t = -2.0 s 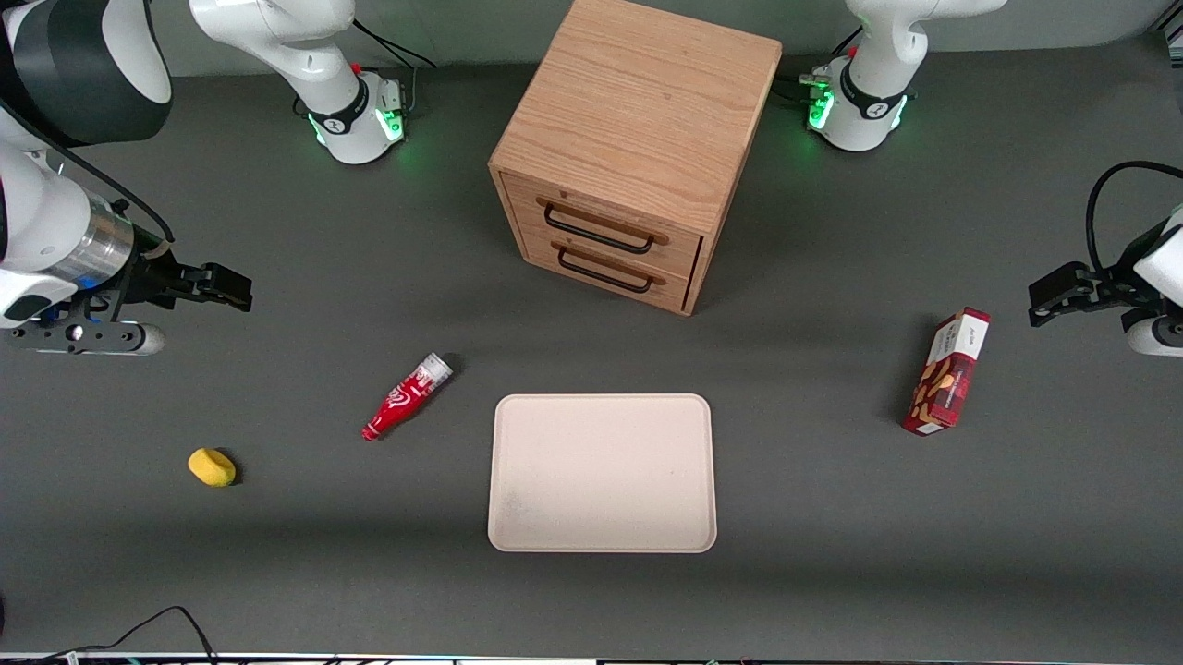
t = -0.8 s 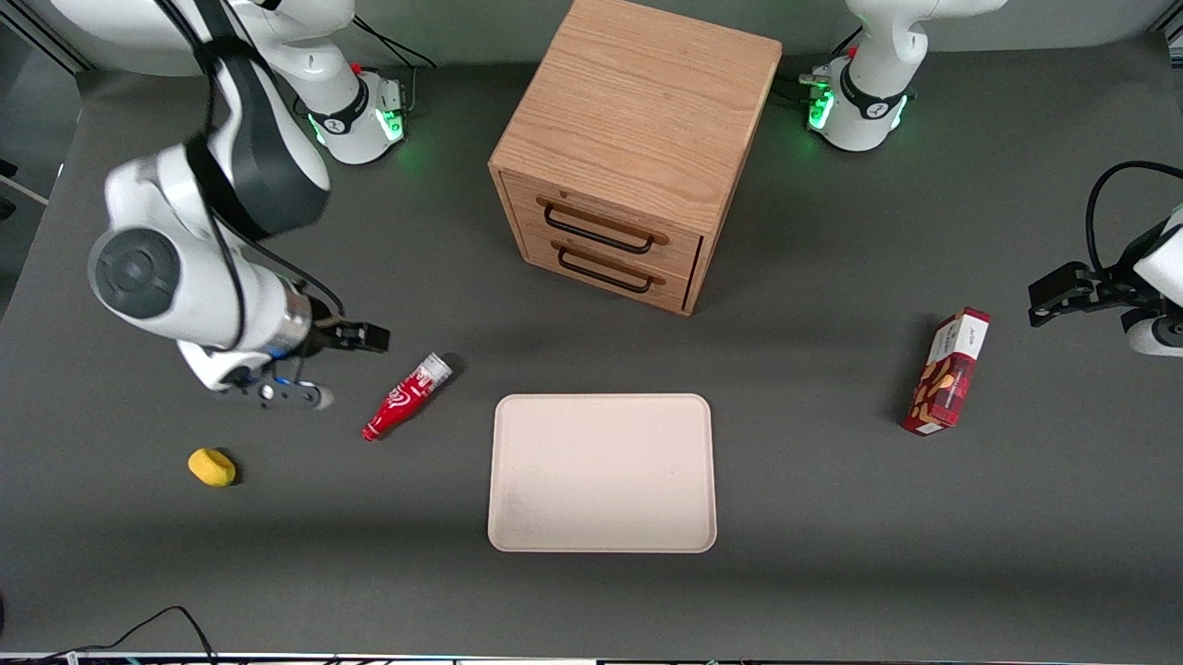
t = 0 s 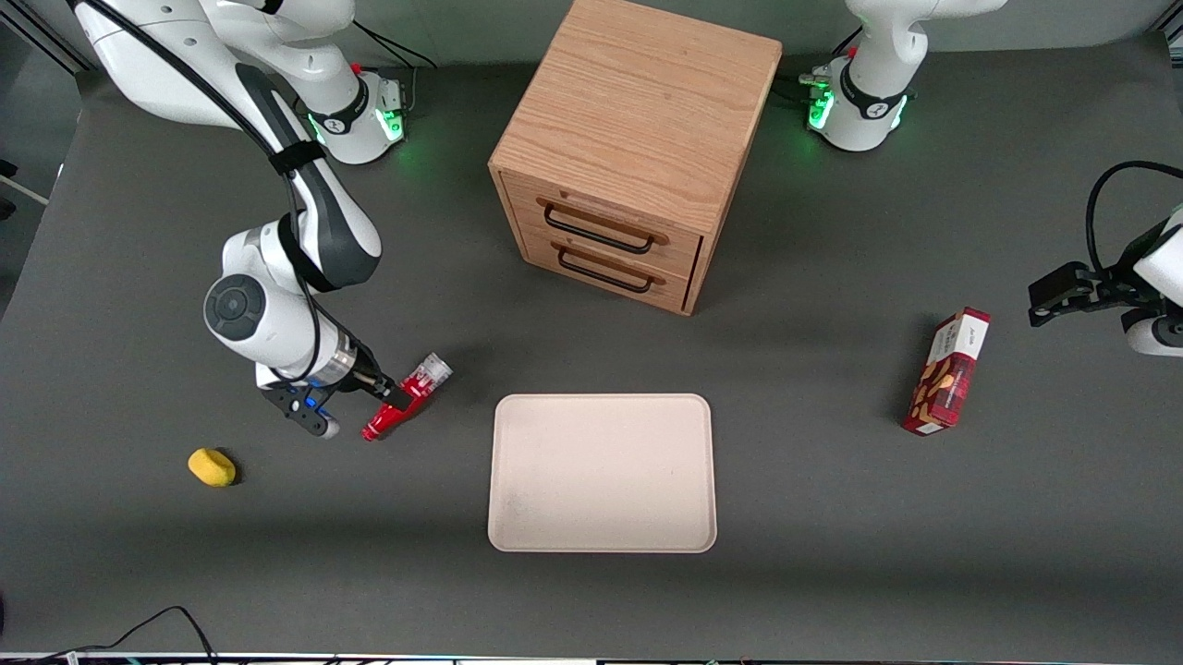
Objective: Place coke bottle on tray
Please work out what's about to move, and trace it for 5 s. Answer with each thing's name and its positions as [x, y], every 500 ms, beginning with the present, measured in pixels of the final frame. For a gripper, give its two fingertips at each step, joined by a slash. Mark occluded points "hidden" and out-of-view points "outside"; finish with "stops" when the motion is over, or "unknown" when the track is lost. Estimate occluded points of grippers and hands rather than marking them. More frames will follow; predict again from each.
red coke bottle: [408, 395] [408, 395] [408, 395] [408, 395] [408, 395] [408, 396] [397, 399] [360, 390] [306, 354] [318, 348] [414, 388]
gripper: [370, 375]/[408, 402] [379, 372]/[411, 403] [390, 378]/[418, 411] [394, 381]/[421, 414] [400, 386]/[420, 412] [403, 391]/[418, 410] [394, 394]/[410, 414] [365, 386]/[385, 410] [297, 348]/[326, 372] [277, 329]/[311, 348] [406, 382]/[441, 389]

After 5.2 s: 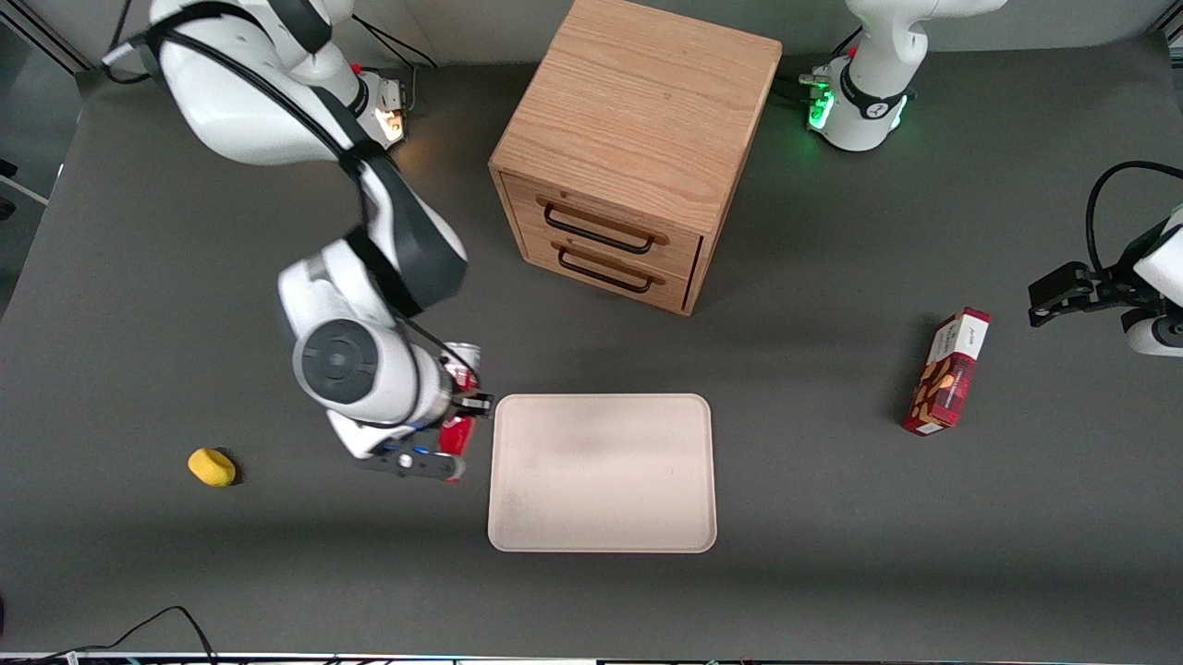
red coke bottle: [458, 408] [495, 448] [502, 464] [510, 464] [509, 466] [511, 467] [514, 467] stops
gripper: [441, 404]/[475, 408] [482, 449]/[514, 445] [486, 467]/[516, 466] [499, 464]/[528, 465] [493, 468]/[529, 470] [486, 469]/[536, 471] [485, 469]/[535, 471] [482, 463]/[532, 465] [481, 457]/[532, 459] [480, 452]/[531, 456] [477, 437]/[530, 440]

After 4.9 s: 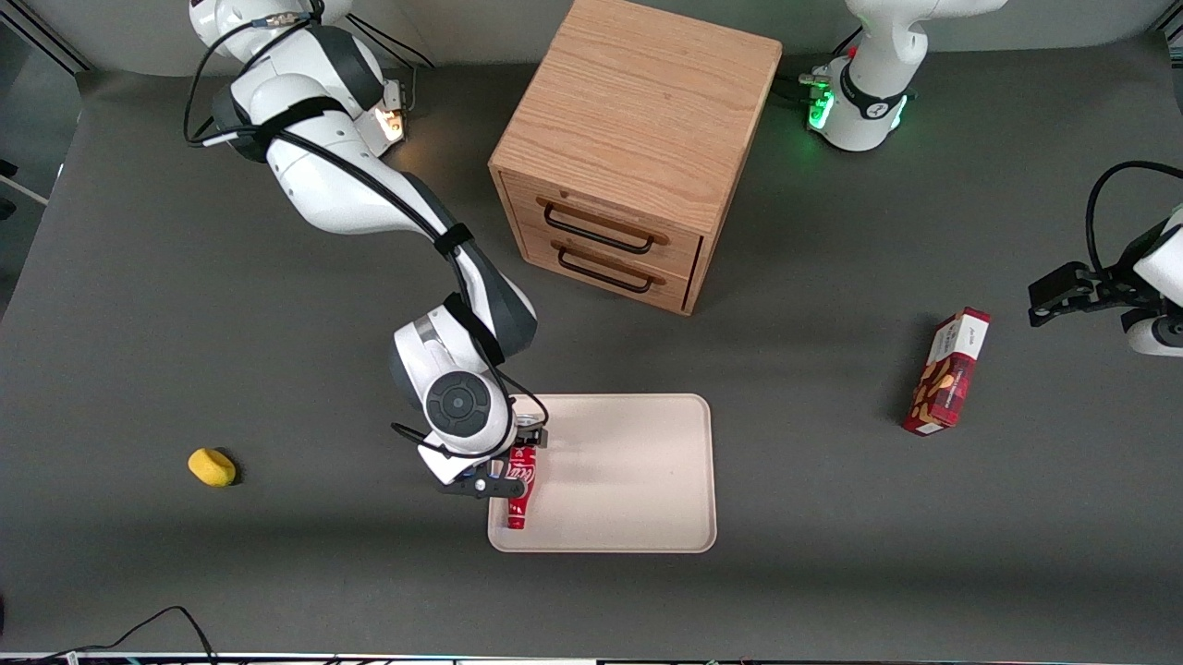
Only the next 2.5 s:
gripper: [478, 440]/[530, 443] [466, 417]/[522, 422] [375, 369]/[438, 373] [267, 309]/[333, 311] [185, 229]/[251, 232] [179, 231]/[244, 230]

